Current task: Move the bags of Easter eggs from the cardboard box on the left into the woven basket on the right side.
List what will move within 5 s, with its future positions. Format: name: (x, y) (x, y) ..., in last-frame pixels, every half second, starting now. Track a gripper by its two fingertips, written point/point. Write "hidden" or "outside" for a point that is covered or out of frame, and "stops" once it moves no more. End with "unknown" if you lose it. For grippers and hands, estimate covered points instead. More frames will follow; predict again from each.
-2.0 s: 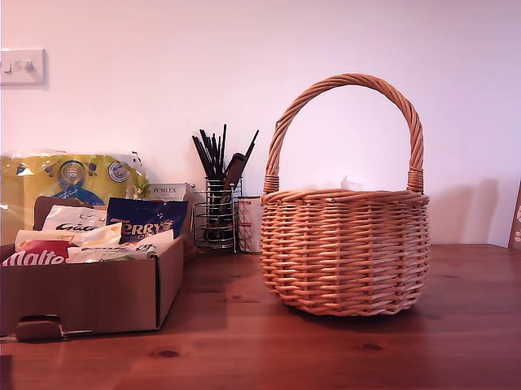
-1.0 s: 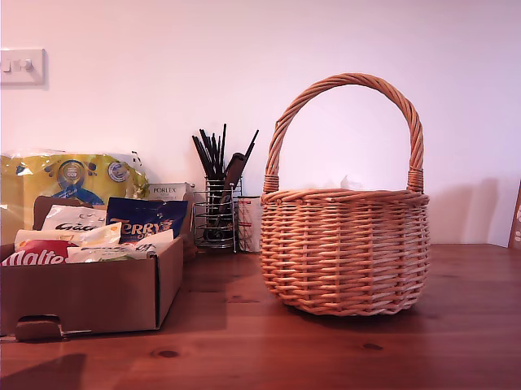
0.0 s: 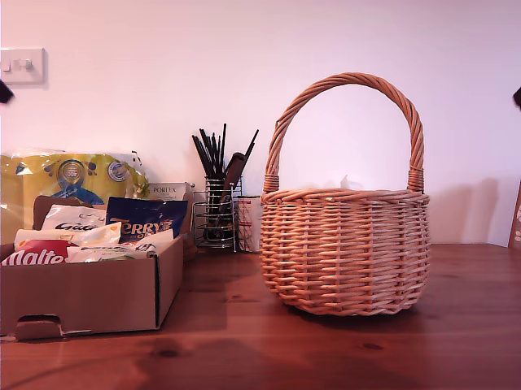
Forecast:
white and green chocolate bag: (110, 268) (110, 268) (111, 270) (112, 271) (104, 257) (97, 244) (100, 219) (144, 149) (277, 85) (345, 147) (346, 154)
left gripper: (8, 101)/(12, 96) (69, 181)/(65, 156) (91, 230)/(93, 205) (107, 275)/(119, 257) (107, 260)/(116, 246) (107, 245)/(113, 235) (115, 218)/(118, 211) (153, 141)/(155, 135) (280, 71)/(282, 65) (344, 132)/(347, 126) (335, 125)/(336, 116)
right gripper: (514, 97)/(519, 107) (506, 99)/(513, 110) (504, 105)/(511, 117) (502, 112)/(510, 124) (502, 111)/(509, 123) (502, 110)/(509, 122) (501, 110)/(509, 122) (501, 110)/(509, 122) (501, 110)/(509, 122) (500, 109)/(507, 121) (495, 103)/(503, 116)

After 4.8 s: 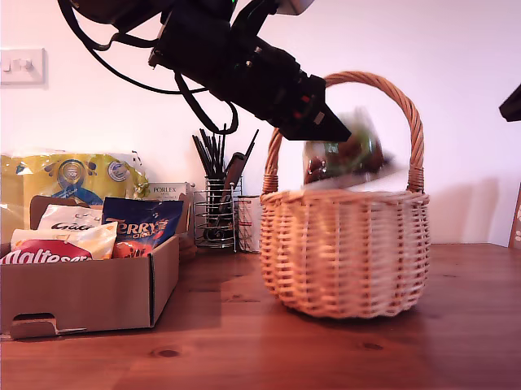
red Maltesers bag: (55, 266) (55, 266) (55, 266) (55, 266) (55, 266) (55, 266) (57, 267) (62, 267) (67, 266) (65, 267) (65, 270)
blue Terry's mini eggs bag: (138, 242) (138, 242) (138, 242) (138, 242) (138, 242) (138, 242) (138, 242) (136, 242) (134, 242) (126, 243) (126, 243)
white Galaxy bag: (69, 245) (69, 245) (69, 245) (69, 245) (69, 245) (70, 245) (69, 245) (66, 245) (64, 245) (55, 246) (55, 246)
left gripper: (347, 139)/(350, 132) (318, 105)/(314, 90) (169, 110)/(172, 102) (59, 174)/(63, 170) (33, 212)/(35, 206) (29, 241)/(24, 233) (31, 264)/(17, 256) (30, 276)/(19, 266) (28, 288)/(20, 276) (21, 288)/(12, 276) (25, 262)/(14, 252)
right gripper: (499, 108)/(506, 120) (490, 96)/(497, 109) (443, 73)/(449, 87) (354, 91)/(361, 104) (334, 107)/(341, 120) (333, 116)/(341, 128) stops

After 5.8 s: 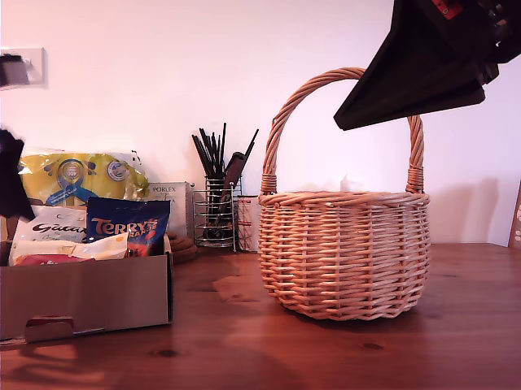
red Maltesers bag: (64, 275) (64, 275) (64, 275) (64, 276) (56, 279) (58, 274) (79, 252) (89, 232) (89, 215) (86, 220) (83, 224)
cardboard box: (83, 275) (83, 275) (83, 275) (83, 275) (83, 275) (91, 277) (96, 279) stops
left gripper: (31, 220)/(18, 214) (32, 245)/(18, 233) (50, 233)/(47, 208) (64, 259)/(55, 240) (44, 275)/(39, 260) (43, 266)/(42, 258) (66, 234)/(66, 227) (84, 201)/(85, 195) (94, 170)/(98, 165) (89, 175)/(92, 170) (87, 179)/(90, 174)
right gripper: (334, 117)/(342, 129) (334, 117)/(342, 129) (334, 117)/(342, 129) (334, 117)/(342, 129) (334, 117)/(342, 129) (334, 117)/(342, 129) (325, 100)/(331, 109) (256, 84)/(269, 92) (149, 71)/(173, 80) (123, 125)/(152, 124) (100, 183)/(132, 174)

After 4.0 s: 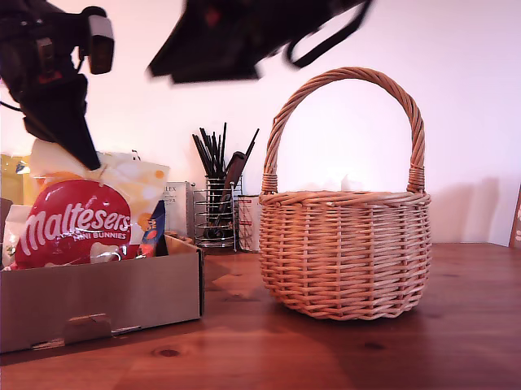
red Maltesers bag: (89, 215) (86, 220) (83, 224) (85, 226) (81, 227) (81, 227) (82, 227) (88, 180) (110, 81) (170, 38) (260, 46)
left gripper: (94, 170)/(98, 165) (89, 175)/(92, 170) (87, 179)/(90, 174) (96, 180)/(99, 175) (92, 180)/(94, 174) (81, 174)/(83, 164) (37, 131)/(38, 119) (9, 83)/(6, 77) (15, 62)/(19, 58) (33, 55)/(38, 51) (47, 49)/(53, 45)
right gripper: (149, 71)/(173, 80) (123, 125)/(152, 124) (100, 183)/(132, 174) (88, 263)/(122, 248) (87, 260)/(110, 252) (91, 258)/(102, 254) (92, 257)/(103, 253) (105, 204)/(115, 201) (134, 94)/(143, 92) (192, 45)/(201, 43) (278, 51)/(287, 50)

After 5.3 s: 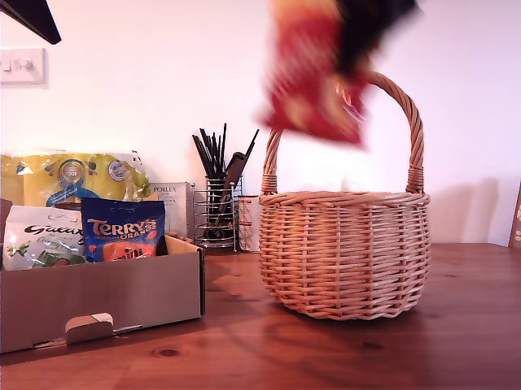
red Maltesers bag: (320, 66) (342, 119) (339, 148) (344, 181) (348, 214) (350, 227) stops
left gripper: (55, 44)/(60, 40) (63, 38)/(68, 33) (62, 40)/(67, 35) (66, 38)/(71, 34) (69, 37)/(75, 32) (76, 65)/(81, 60) (88, 101)/(93, 96) (109, 183)/(110, 176) (108, 220)/(110, 210) (113, 234)/(112, 225) (119, 247)/(117, 237)
right gripper: (339, 73)/(348, 72) (356, 128)/(365, 127) (353, 154)/(366, 152) (354, 129)/(365, 128) (356, 103)/(364, 105) outside outside (479, 3)/(486, 8) (479, 3)/(485, 7) (475, 0)/(480, 3) (475, 0)/(479, 2)

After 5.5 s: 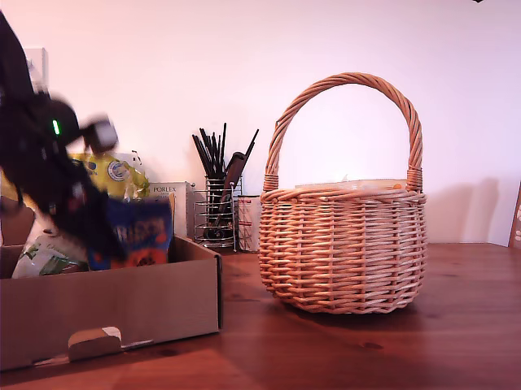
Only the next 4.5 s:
blue Terry's mini eggs bag: (129, 249) (133, 244) (130, 222) (127, 218) (133, 242) (137, 241) (151, 260) (153, 262) (157, 263) (150, 239)
white Galaxy bag: (55, 259) (51, 257) (51, 258) (51, 258) (53, 258) (54, 258) (56, 260) (58, 262) (60, 269) (57, 271)
cardboard box: (105, 289) (106, 290) (106, 290) (106, 290) (107, 291) (107, 291) (108, 292) (109, 295) (112, 302) (112, 305)
left gripper: (125, 259)/(122, 249) (125, 251)/(123, 242) (120, 194)/(119, 188) (113, 187)/(113, 180) (119, 226)/(110, 216) (142, 241)/(125, 235) (152, 279)/(130, 267) (151, 282)/(131, 270) (148, 286)/(131, 273) (149, 236)/(125, 237)

